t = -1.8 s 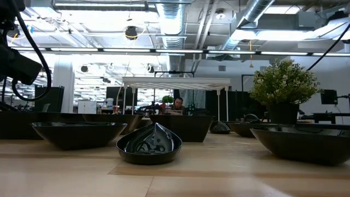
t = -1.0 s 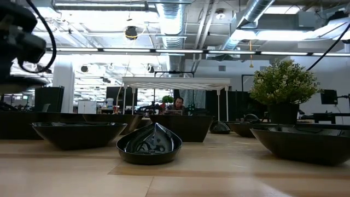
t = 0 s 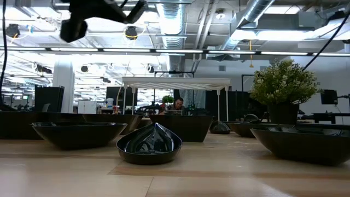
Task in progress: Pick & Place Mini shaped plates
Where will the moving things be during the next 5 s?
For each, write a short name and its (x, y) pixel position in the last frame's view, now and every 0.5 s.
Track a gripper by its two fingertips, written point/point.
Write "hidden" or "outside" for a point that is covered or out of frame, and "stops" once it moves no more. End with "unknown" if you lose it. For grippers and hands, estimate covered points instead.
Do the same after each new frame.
black teardrop mini plate: (136, 12) (135, 19) (134, 34) (132, 54) (126, 67) (120, 80) (122, 79) (126, 74) stops
robot's left gripper: (129, 34)/(129, 34) (132, 40)/(132, 40) (129, 55)/(129, 55) (127, 74)/(127, 74) (120, 90)/(120, 90) (112, 97)/(112, 97) (111, 96)/(111, 96) (121, 87)/(121, 87) (121, 87)/(121, 87) (122, 87)/(122, 87) (125, 75)/(126, 69)
robot's right gripper: outside outside outside/(162, 4) (151, 35)/(162, 46) (141, 55)/(151, 65) (133, 68)/(144, 78) (132, 67)/(144, 78) (131, 65)/(141, 76) (136, 71)/(141, 76) (137, 72)/(138, 73) (135, 69)/(135, 69)

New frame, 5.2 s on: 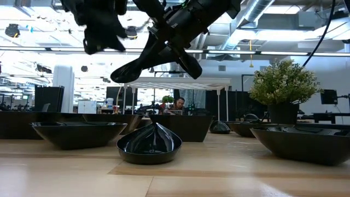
black teardrop mini plate: (126, 73) (150, 50) (187, 34) (209, 52) (214, 73) (215, 75) stops
robot's left gripper: (124, 60)/(126, 49) (118, 15)/(117, 1) outside (135, 8)/outside (136, 12)/(138, 3) (136, 12)/(138, 3) (136, 12)/(138, 3) (136, 12)/(138, 3) (134, 8)/outside outside outside
robot's right gripper: (135, 69)/(135, 70) (153, 42)/(153, 42) (192, 25)/(192, 25) (209, 55)/(209, 55) (213, 76)/(213, 76) (212, 75)/(212, 76) (211, 74)/(212, 77) (209, 73)/(211, 78) (204, 47)/(207, 51) (201, 6)/(203, 11) outside/(192, 1)

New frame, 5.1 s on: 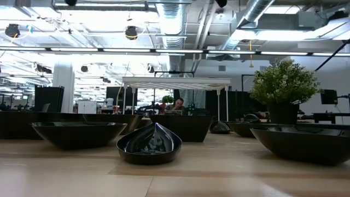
robot's left gripper: outside (90, 2)/outside outside outside outside outside (96, 2)/outside stops
robot's right gripper: outside outside outside outside outside outside (182, 10)/(185, 31) (164, 83)/(171, 94) (168, 91)/(178, 103) (163, 92)/(179, 107) (166, 128)/(183, 136)

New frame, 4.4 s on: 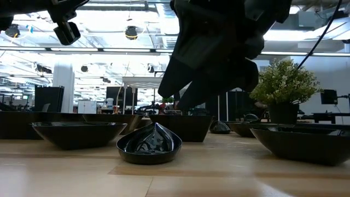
black teardrop mini plate: (149, 144) (149, 144) (149, 144) (151, 144) (154, 142) (172, 147) (176, 149) (176, 149) (176, 149) (177, 149) (178, 135)
robot's right gripper: (163, 93)/(180, 108) (166, 128)/(183, 137) (163, 125)/(178, 134) (152, 143)/(171, 150) (160, 147)/(172, 151) (166, 114)/(167, 114) (170, 60)/(172, 63) (174, 109)/(185, 120) (176, 137)/(187, 144) (180, 140)/(185, 142) (182, 139)/(182, 139)

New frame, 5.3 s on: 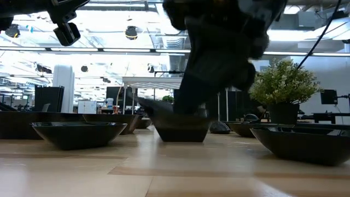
black teardrop mini plate: (176, 115) (176, 1) (201, 37) (216, 68) (216, 76) stops
robot's left gripper: (95, 4)/outside (95, 4)/outside (108, 18)/(105, 4) (113, 27)/(112, 15) (113, 28)/(112, 16) (113, 27)/(111, 15) (107, 19)/(104, 6) (106, 17)/(103, 3) (106, 16)/(102, 2) (104, 12)/outside (104, 13)/outside
robot's right gripper: (178, 104)/(179, 104) (174, 6)/(174, 6) (204, 42)/(204, 42) (214, 70)/(214, 70) (215, 74)/(216, 75) (208, 62)/(210, 63) outside outside outside outside outside

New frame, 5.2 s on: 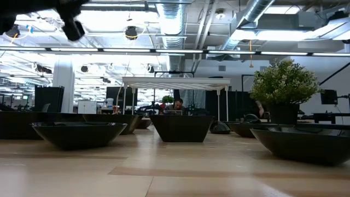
robot's right gripper: outside outside outside outside outside (219, 74)/(220, 75) (219, 111)/(227, 113) (219, 115)/(227, 117) (220, 123)/(228, 124) (222, 123)/(230, 124) (225, 130)/(232, 132)

